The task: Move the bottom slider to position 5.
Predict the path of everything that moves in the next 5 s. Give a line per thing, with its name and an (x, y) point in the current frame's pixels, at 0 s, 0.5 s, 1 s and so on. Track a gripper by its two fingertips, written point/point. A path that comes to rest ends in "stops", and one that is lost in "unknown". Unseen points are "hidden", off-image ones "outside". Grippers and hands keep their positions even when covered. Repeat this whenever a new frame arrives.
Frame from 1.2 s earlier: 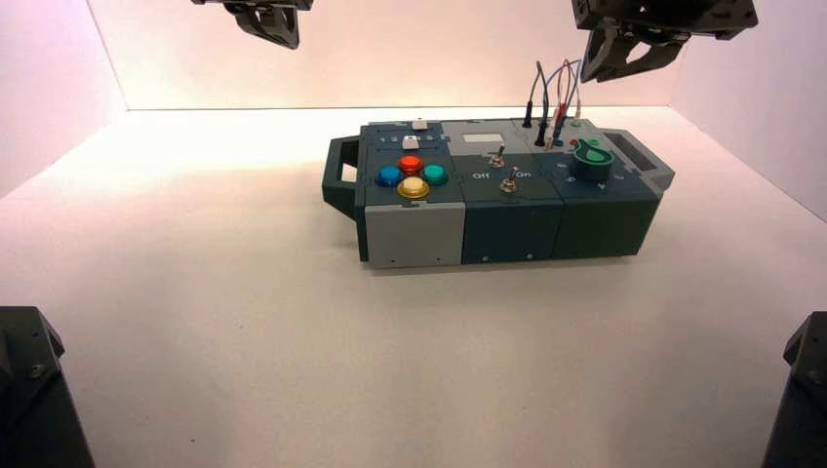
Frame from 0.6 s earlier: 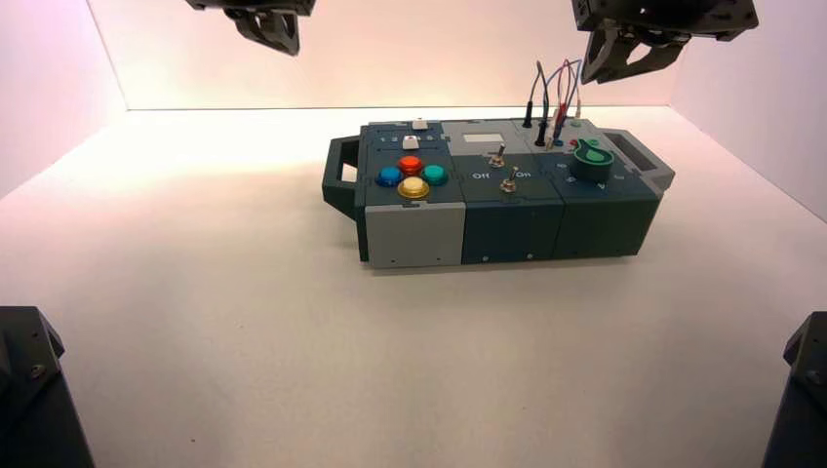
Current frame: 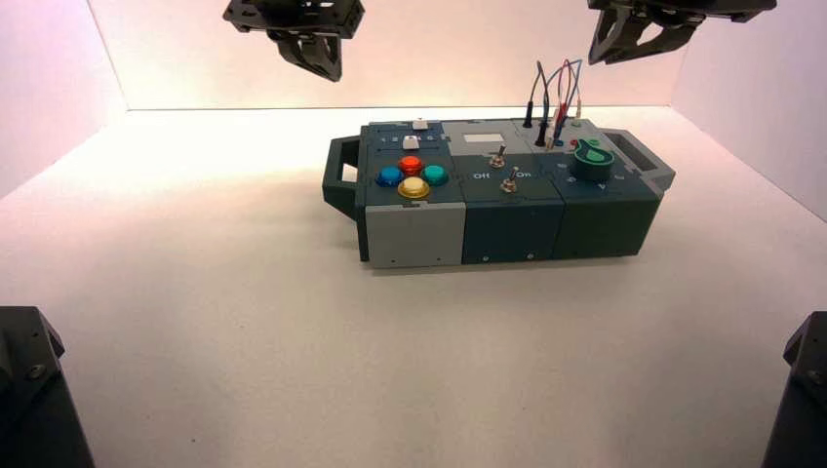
white slider knob: (411, 142) (411, 142) (411, 142) (411, 142) (412, 142) (415, 142) (425, 139) (431, 137) stops
robot's left gripper: (337, 71)/(337, 71) (367, 82)/(367, 82) (384, 105)/(384, 105) (393, 124)/(393, 124) (408, 135)/(408, 135) (413, 136)/(413, 137) (416, 137)/(417, 137) (426, 132)/(427, 132) (423, 120)/(423, 120) (386, 110)/(386, 110) (392, 71)/(392, 71)
robot's right gripper: (596, 52)/(632, 54) (589, 75)/(624, 76) (594, 87)/(629, 88) (624, 27)/(661, 30) (633, 21)/(672, 25) (634, 22)/(673, 24) (642, 21)/(681, 23) (651, 23)/(691, 25) (651, 23)/(691, 26) (652, 25)/(692, 28) (656, 34)/(696, 36)

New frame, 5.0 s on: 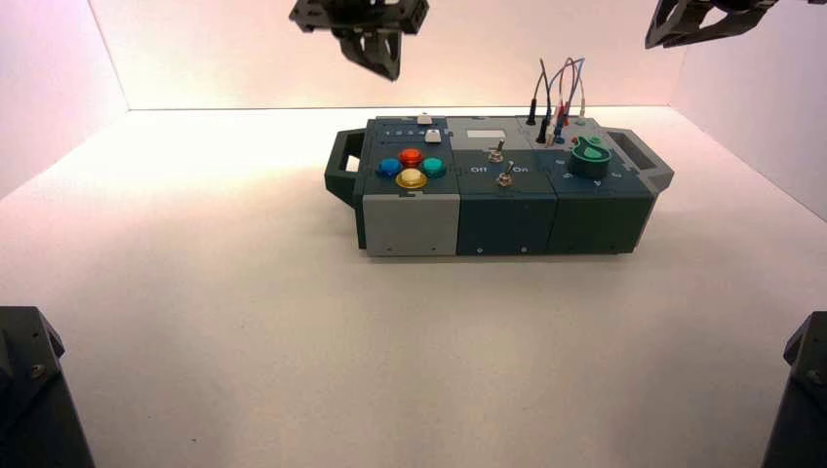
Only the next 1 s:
robot's left gripper: (392, 71)/(392, 71) (385, 42)/(385, 42) (354, 7)/(354, 7)
robot's right gripper: (656, 34)/(696, 36) (659, 31)/(699, 33) (664, 15)/(706, 16)

